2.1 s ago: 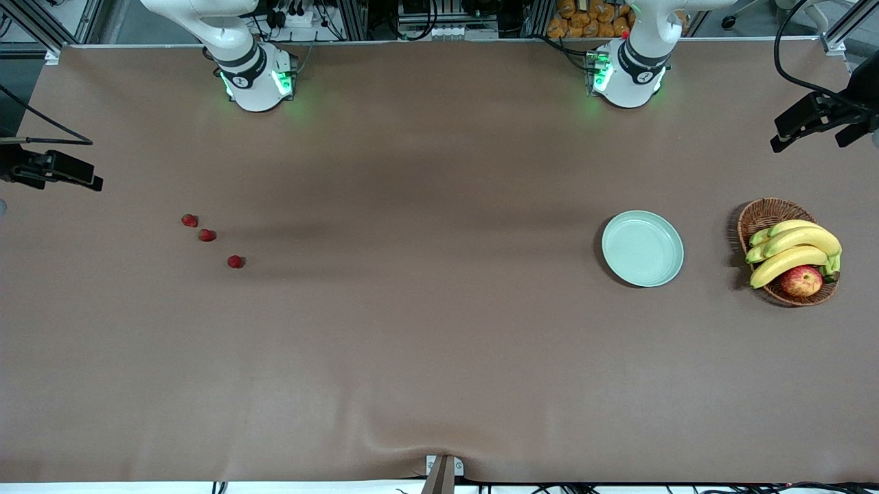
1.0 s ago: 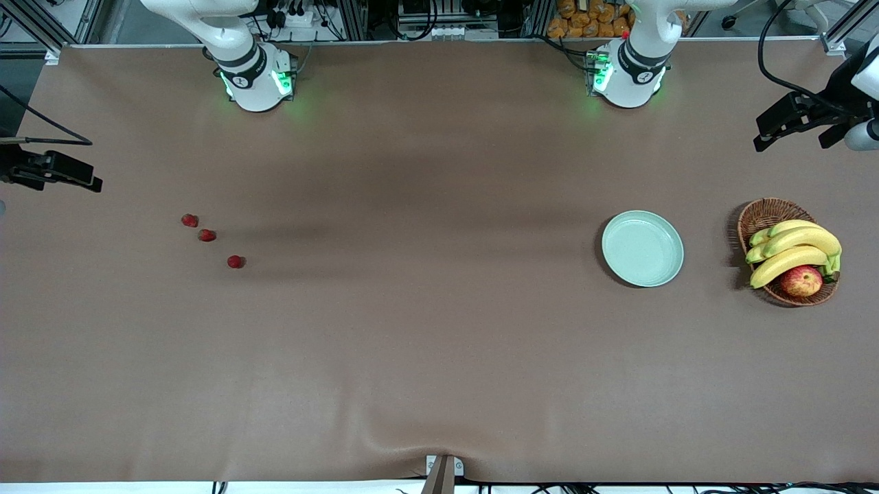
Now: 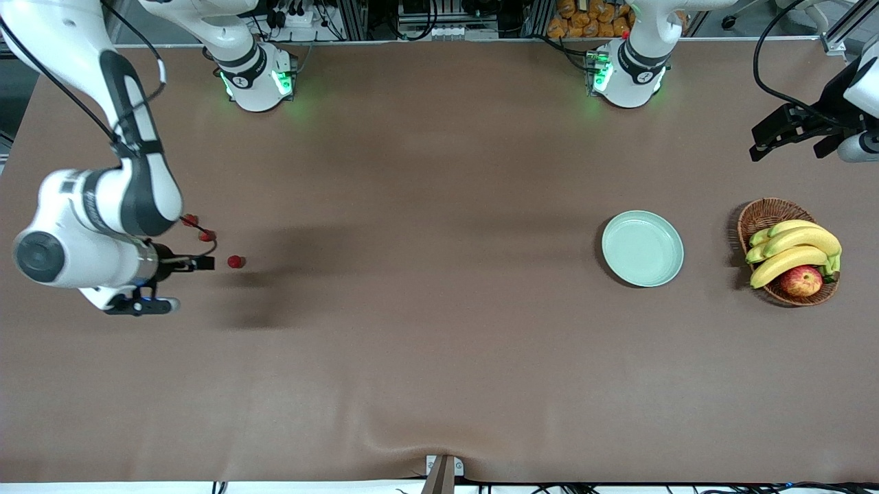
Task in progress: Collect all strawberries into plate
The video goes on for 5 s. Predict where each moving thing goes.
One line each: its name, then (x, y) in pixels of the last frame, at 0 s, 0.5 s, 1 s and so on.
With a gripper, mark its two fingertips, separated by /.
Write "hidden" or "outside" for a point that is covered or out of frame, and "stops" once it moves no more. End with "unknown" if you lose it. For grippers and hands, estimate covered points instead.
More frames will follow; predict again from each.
red strawberry: (236, 261) (236, 261) hidden hidden hidden hidden hidden (374, 257) hidden (443, 233) (456, 244)
robot's right gripper: (172, 266)/(211, 265) (199, 269)/(234, 268) (210, 264)/(245, 262) (218, 260)/(247, 258) (226, 258)/(247, 257) (229, 264)/(241, 263) (297, 268)/(310, 266) (402, 243)/(413, 238) (428, 227)/(439, 222) (419, 232)/(445, 220) (383, 260)/(415, 249)

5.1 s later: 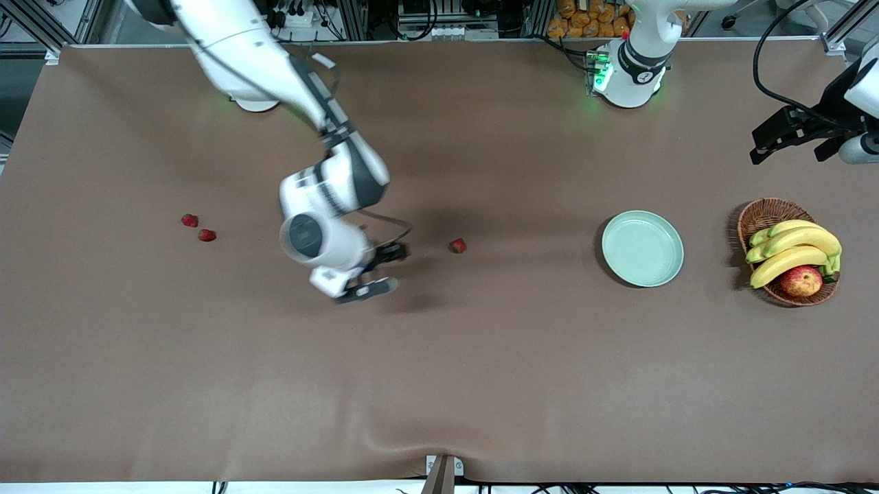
robot's left gripper: (754, 160)/(814, 157) (747, 161)/(807, 158) (724, 166)/(783, 164) (548, 213)/(596, 208) (436, 238)/(476, 238) (435, 244)/(464, 245) (446, 247)/(470, 248) (448, 246)/(470, 246) (452, 245)/(464, 245) (531, 256)/(546, 252) (657, 258)/(672, 256)
robot's right gripper: (369, 265)/(403, 256) (251, 283)/(287, 280) (198, 262)/(231, 258) (189, 246)/(221, 243) (187, 240)/(219, 237) (190, 236)/(220, 233) (200, 231)/(220, 230) (204, 233)/(217, 232) (204, 238)/(215, 237) (235, 262)/(246, 260) (326, 253)/(337, 251)

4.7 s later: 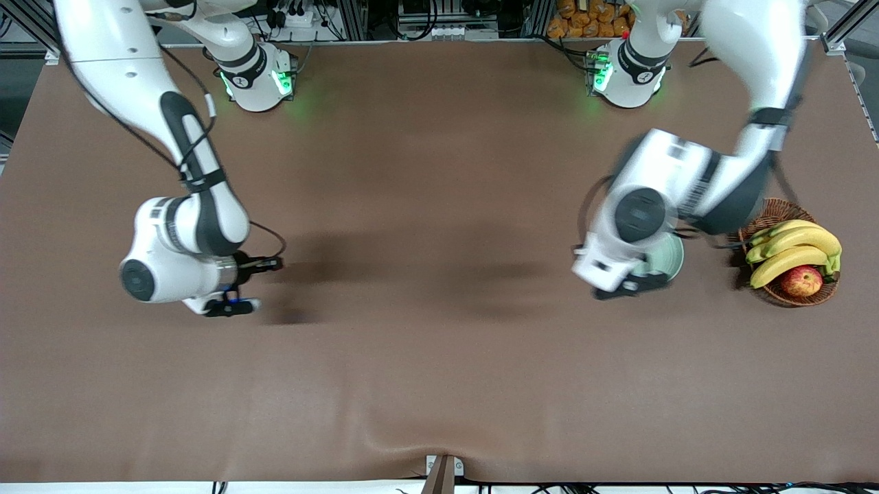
red strawberry: hidden (386, 243) hidden (422, 247) (422, 247) hidden hidden hidden hidden hidden hidden
robot's left gripper: (601, 255)/(617, 251) (656, 261)/(670, 260) (644, 259)/(675, 256) (592, 254)/(632, 249) (476, 247)/(513, 237) (419, 266)/(449, 252) (413, 260)/(437, 246) (414, 253)/(428, 246) (424, 267)/(435, 260) (537, 272)/(550, 267) (602, 250)/(613, 244)
robot's right gripper: (272, 263)/(283, 261) (364, 245)/(375, 243) (409, 236)/(420, 233) (401, 249)/(423, 243) (321, 284)/(353, 277) (196, 273)/(226, 273) (142, 253)/(174, 249) (158, 241)/(188, 238) (166, 228)/(195, 227) (172, 222)/(198, 221) (179, 218)/(199, 217)

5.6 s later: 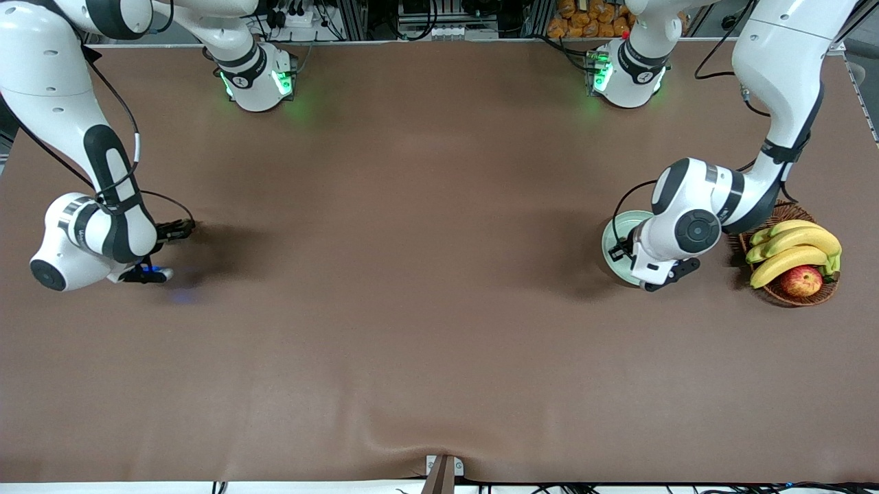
robot's left gripper: (618, 250)/(633, 242) (620, 271)/(654, 252) (605, 273)/(644, 255) (598, 266)/(639, 249) (581, 261)/(622, 243) (514, 237)/(553, 218) (441, 256)/(473, 234) (391, 261)/(419, 242) (395, 258)/(419, 242) (399, 250)/(408, 244) (413, 265)/(423, 258)
robot's right gripper: (183, 222)/(193, 222) (207, 250)/(219, 249) (332, 245)/(343, 242) (386, 244)/(397, 242) (379, 253)/(405, 249) (315, 284)/(351, 277) (161, 268)/(206, 265) (37, 198)/(87, 197) outside/(37, 163) (1, 170)/(60, 162) (15, 163)/(72, 158)

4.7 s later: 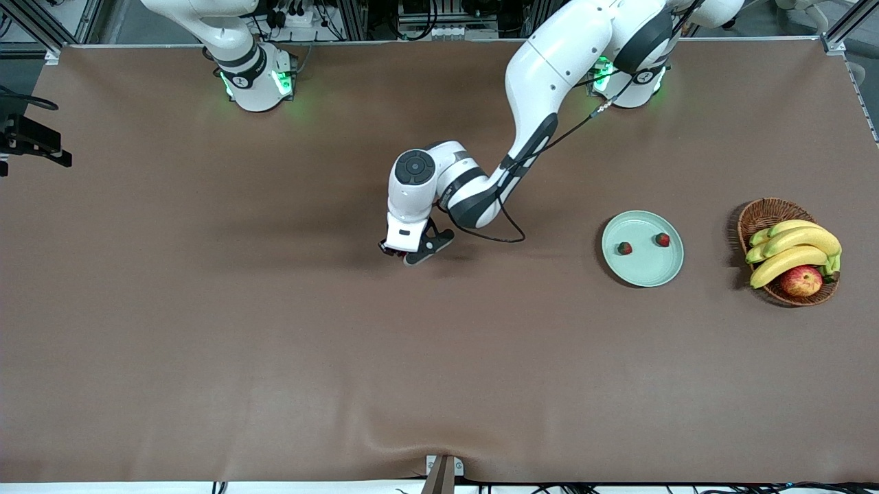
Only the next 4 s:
robot's left gripper: (397, 254)/(407, 248) (437, 263)/(447, 255) (554, 249)/(565, 241) (630, 229)/(642, 223) (654, 235)/(669, 230) (643, 255)/(682, 243) (680, 245)/(729, 230) (718, 193)/(774, 176) (753, 171)/(811, 160)
robot's right gripper: (10, 171)/(69, 162) (17, 160)/(73, 155) (17, 159)/(73, 155) (14, 162)/(72, 157) (27, 164)/(85, 156) (20, 163)/(78, 157) (19, 174)/(77, 169) (1, 172)/(58, 169) (3, 171)/(60, 169)

